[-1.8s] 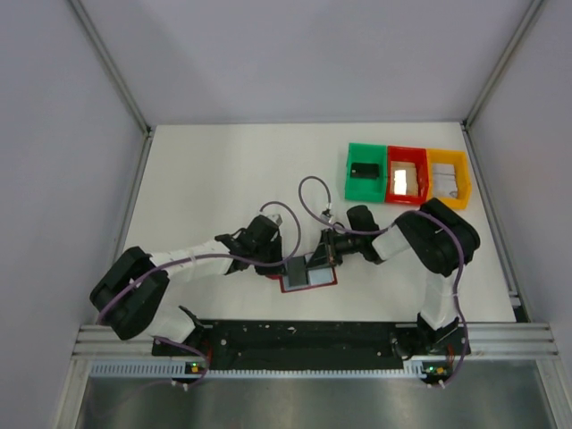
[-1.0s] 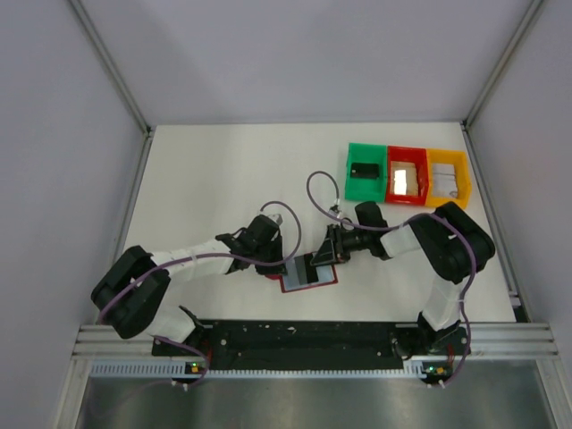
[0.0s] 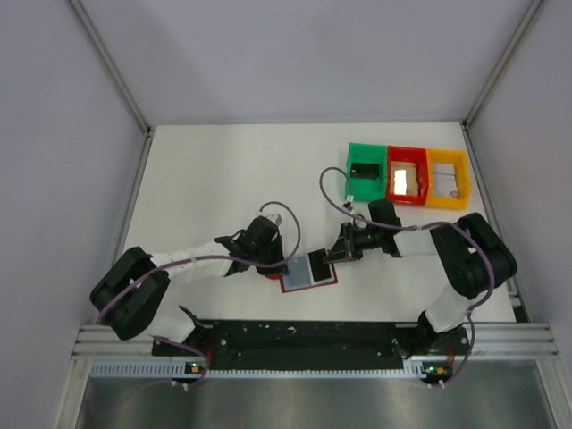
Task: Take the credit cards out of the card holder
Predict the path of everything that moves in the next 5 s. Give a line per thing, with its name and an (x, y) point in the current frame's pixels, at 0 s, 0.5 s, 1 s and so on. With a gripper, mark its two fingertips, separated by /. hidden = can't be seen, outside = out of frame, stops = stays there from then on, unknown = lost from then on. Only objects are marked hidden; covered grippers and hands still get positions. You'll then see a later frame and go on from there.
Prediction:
black credit card: (319, 265) (324, 250) (329, 234) (329, 235) (330, 236) (326, 242) (323, 249) (320, 256) (315, 252) (302, 218) (298, 199)
robot's left gripper: (288, 272)/(288, 272) (276, 244)/(298, 252) (301, 235)/(319, 264) (326, 238)/(335, 255) (332, 238)/(332, 238) (299, 228)/(299, 228) (304, 247)/(304, 247) (311, 248)/(311, 248) (302, 239)/(307, 254) (274, 217)/(288, 231) (287, 209)/(295, 220)
robot's right gripper: (324, 261)/(324, 261) (332, 245)/(332, 245) (336, 231)/(336, 231) (337, 230)/(337, 230) (337, 223)/(343, 229) (336, 213)/(348, 202) (331, 235)/(333, 217) (321, 257)/(320, 243) (316, 251)/(316, 251) (304, 214)/(304, 214) (305, 199)/(305, 199)

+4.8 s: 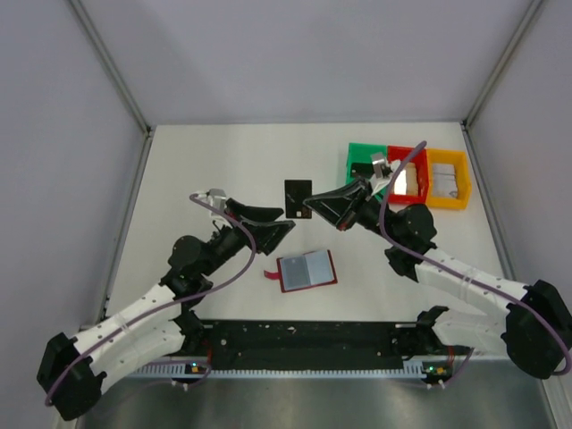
black credit card: (299, 198) (298, 202) (297, 205) (297, 214) (299, 229) (301, 241) (304, 252) (320, 225) (340, 197) (363, 169) (368, 163)
robot's left gripper: (283, 210)/(293, 222) (295, 214)/(296, 217) (291, 209)/(295, 218) (296, 214)/(296, 214) (292, 220)/(292, 220) (291, 252)/(291, 252) (293, 257)/(293, 257) (289, 241)/(293, 261) (248, 229)/(269, 247) (240, 232)/(264, 247) (241, 233)/(265, 248)
robot's right gripper: (305, 200)/(305, 200) (304, 199)/(304, 199) (303, 207)/(303, 207) (303, 209)/(303, 209) (313, 221)/(319, 208) (319, 246)/(319, 224) (307, 255)/(305, 242) (310, 238)/(310, 238) (365, 183)/(365, 183) (375, 155)/(375, 155) (366, 164)/(366, 164)

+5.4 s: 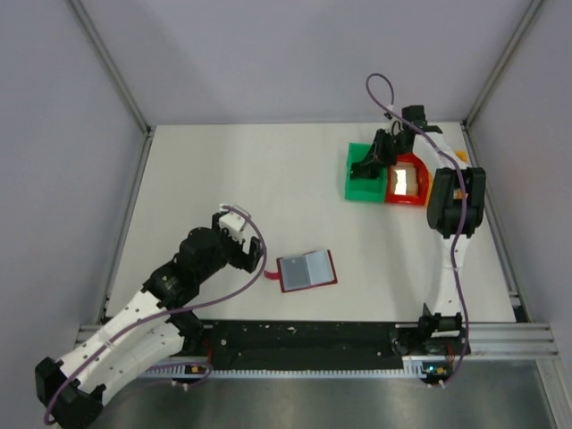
robot's left gripper: (242, 233)/(265, 248) (242, 233)/(265, 248) (247, 235)/(270, 247) (240, 255)/(264, 251) (224, 259)/(247, 251) (241, 257)/(263, 253) (269, 264)/(286, 261) (288, 251)/(304, 247) (287, 259)/(305, 255) (292, 261)/(309, 256) (305, 256)/(320, 251)
robot's right gripper: (361, 165)/(363, 166) (359, 153)/(378, 156) (351, 145)/(379, 142) (306, 257)/(327, 239) (290, 279)/(304, 261) (293, 270)/(300, 264) (300, 267)/(305, 264) (300, 269)/(305, 265) (300, 269)/(305, 266) (298, 270)/(307, 265) (311, 255)/(323, 248)

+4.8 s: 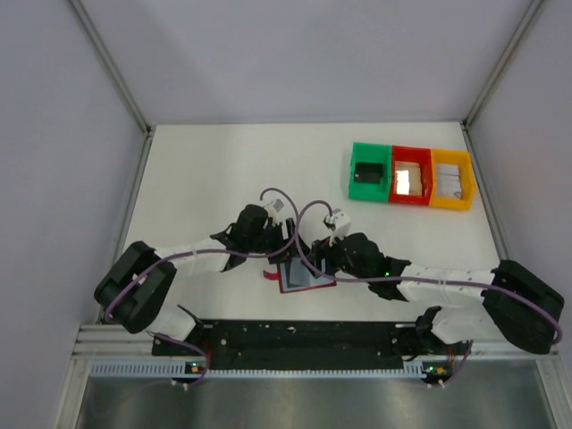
black credit card: (294, 273) (294, 273) (294, 273) (294, 273) (294, 273) (295, 272) (298, 271) (301, 270) (303, 270) (306, 269) (308, 269)
robot's left gripper: (298, 260)/(313, 254) (313, 264)/(328, 259) (313, 257)/(329, 253) (284, 242)/(301, 240) (280, 267)/(293, 265) (284, 275)/(291, 274) (287, 275)/(290, 274) stops
robot's right gripper: (303, 259)/(317, 251) (315, 264)/(325, 259) (317, 268)/(321, 266) (311, 266)/(313, 265) (305, 269)/(307, 269) (303, 270)/(305, 270) (305, 268)/(307, 268) (308, 265)/(310, 265) (309, 267)/(312, 267) (310, 267)/(310, 267) (319, 266)/(319, 266)

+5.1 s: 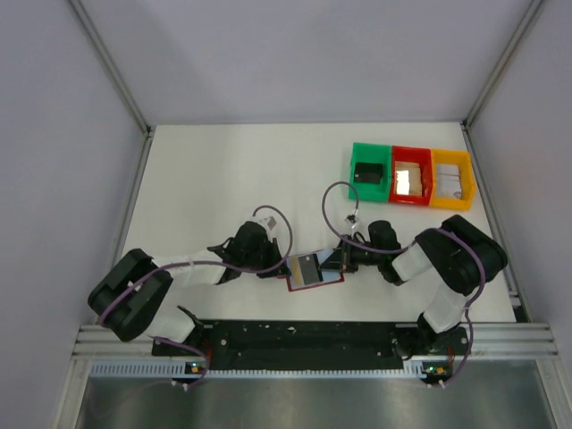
black credit card: (309, 269) (310, 269) (310, 269) (317, 266) (324, 262) (330, 258) (329, 250) (328, 241) (323, 239) (318, 237) (315, 230)
robot's left gripper: (290, 274)/(290, 274) (288, 263)/(295, 262) (303, 268)/(303, 268) (306, 269)/(306, 269) (303, 269)/(303, 269) (297, 269)/(297, 269) (290, 227)/(305, 240) (308, 226)/(310, 251) (319, 241)/(317, 248) (314, 239)/(314, 239) (302, 217)/(302, 217)
robot's right gripper: (320, 267)/(320, 267) (320, 269)/(320, 269) (319, 268)/(319, 268) (318, 266)/(319, 266) (323, 265)/(323, 265) (335, 251)/(335, 251) (342, 233)/(342, 233) (331, 238)/(331, 238) (326, 243)/(326, 243) (329, 233)/(330, 223) (327, 231)/(327, 220)

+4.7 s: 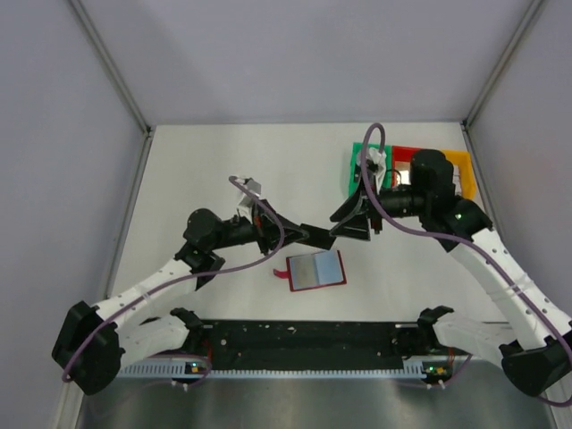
black credit card: (316, 236) (315, 227) (315, 218) (341, 187) (368, 174) (373, 171) (371, 173) (370, 176) stops
robot's left gripper: (308, 232)/(308, 232) (302, 215)/(302, 215) (304, 216)/(304, 217) (258, 200)/(278, 215) (238, 224)/(261, 235) (237, 235)/(260, 244) (240, 239)/(263, 247) (242, 240)/(264, 248) (242, 239)/(264, 247) (240, 247)/(263, 249) (234, 245)/(259, 246)
robot's right gripper: (330, 231)/(330, 220) (325, 229)/(325, 218) (323, 218)/(323, 218) (349, 187)/(349, 187) (372, 173)/(372, 173) (376, 169)/(376, 169) (368, 174)/(368, 174) (369, 174)/(374, 174) (364, 158)/(381, 153) (323, 218)/(342, 204) (321, 259)/(340, 250)

